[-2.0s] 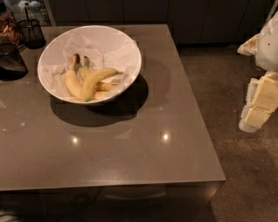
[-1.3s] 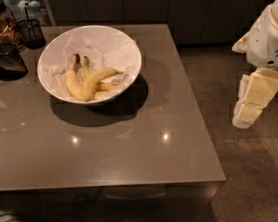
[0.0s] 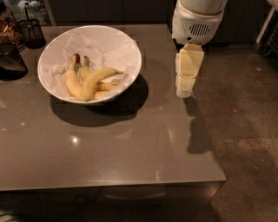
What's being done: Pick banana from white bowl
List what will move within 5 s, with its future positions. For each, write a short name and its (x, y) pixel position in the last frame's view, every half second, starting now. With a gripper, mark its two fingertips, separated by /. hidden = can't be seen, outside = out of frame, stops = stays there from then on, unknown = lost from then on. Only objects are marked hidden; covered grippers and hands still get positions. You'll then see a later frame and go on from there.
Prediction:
robot gripper: (183, 95)/(176, 36) (169, 86)/(164, 29) (150, 72)/(146, 19) (143, 70)/(139, 18) (133, 67)/(130, 18) (125, 65)/(122, 21) (123, 69)/(120, 31) (121, 72)/(117, 42) (118, 75)/(113, 48) (117, 77)/(112, 52) (118, 81)/(112, 56)

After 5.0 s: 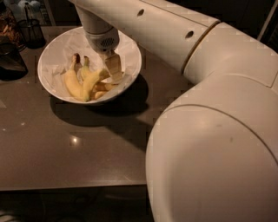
yellow banana: (96, 80) (96, 80) (96, 80) (96, 80) (96, 79) (96, 79) (96, 79) (96, 78) (97, 77) (98, 74) (98, 72)
robot gripper: (118, 81)/(112, 56) (118, 81)/(112, 56) (118, 78)/(113, 55) (119, 76)/(113, 54) (118, 76)/(113, 55) (116, 77)/(113, 61) (115, 78)/(113, 69) (116, 77)/(114, 70) (117, 73)/(116, 66) (119, 68)/(118, 61) (118, 65)/(117, 58)

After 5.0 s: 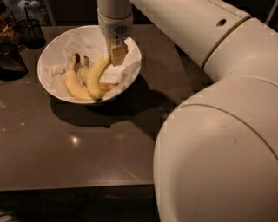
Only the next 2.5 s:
yellow banana: (98, 72) (96, 73) (94, 75) (92, 78) (90, 80) (87, 89)
robot gripper: (118, 65)/(117, 58) (116, 64)/(116, 57) (114, 65)/(114, 57) (112, 66)/(112, 58) (110, 68)/(110, 59) (110, 75)/(110, 66)

